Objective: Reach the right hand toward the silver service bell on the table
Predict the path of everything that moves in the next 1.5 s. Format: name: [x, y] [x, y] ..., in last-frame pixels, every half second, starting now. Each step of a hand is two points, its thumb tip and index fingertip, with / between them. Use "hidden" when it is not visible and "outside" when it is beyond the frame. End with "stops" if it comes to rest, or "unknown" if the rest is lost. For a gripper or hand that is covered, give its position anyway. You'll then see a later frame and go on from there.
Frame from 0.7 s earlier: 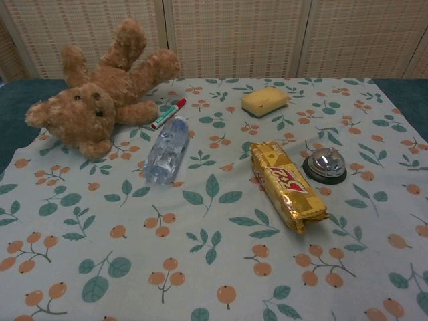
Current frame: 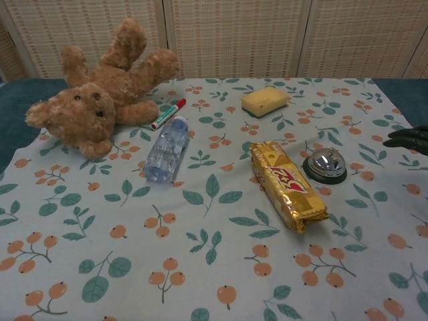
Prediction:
silver and black robot hand: [427, 159]/[384, 143] [356, 159]/[314, 145] [336, 163]/[298, 151] [336, 167]/[298, 154]

